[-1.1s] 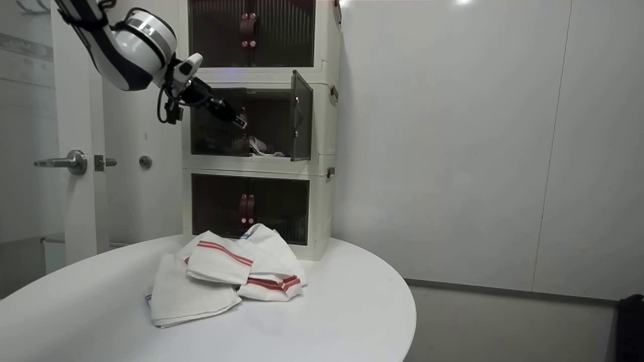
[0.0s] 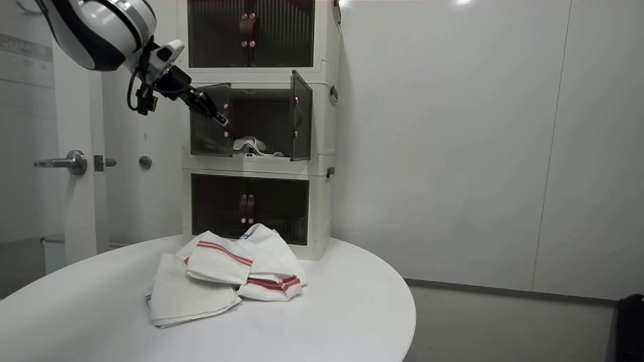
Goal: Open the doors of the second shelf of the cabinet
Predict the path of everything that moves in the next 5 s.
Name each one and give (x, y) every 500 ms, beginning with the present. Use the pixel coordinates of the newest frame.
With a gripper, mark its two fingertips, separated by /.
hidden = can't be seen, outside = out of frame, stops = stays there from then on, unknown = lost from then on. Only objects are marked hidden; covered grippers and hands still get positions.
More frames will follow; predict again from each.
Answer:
gripper: (226, 123)/(225, 124) (226, 123)/(221, 127) (222, 123)/(212, 128) (212, 106)/(197, 115) (213, 51)/(192, 67) (245, 30)/(222, 51) (236, 38)/(208, 47) (242, 19)/(214, 34) (245, 16)/(218, 33) (232, 29)/(199, 38) (232, 53)/(197, 56)

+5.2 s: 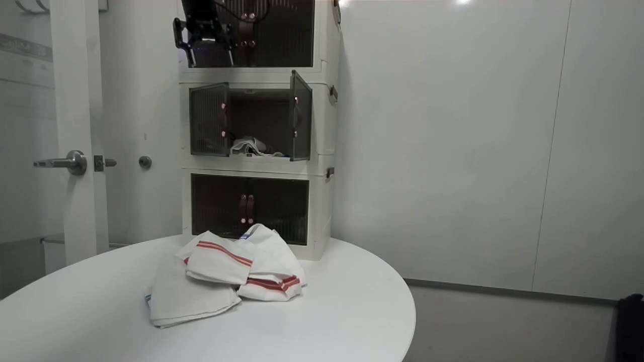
ribbed translucent cabinet door: (210, 120) (210, 120) (210, 120) (192, 118) (173, 116) (168, 116) (164, 116) stops
gripper: (231, 66)/(198, 67) (235, 77)/(207, 78) (238, 85)/(212, 87) (214, 99)/(186, 97) (185, 98)/(153, 93) (180, 91)/(143, 91) (167, 94)/(129, 100) (136, 85)/(104, 97) (98, 64)/(78, 81) (103, 10)/(75, 29) outside/(117, 8)

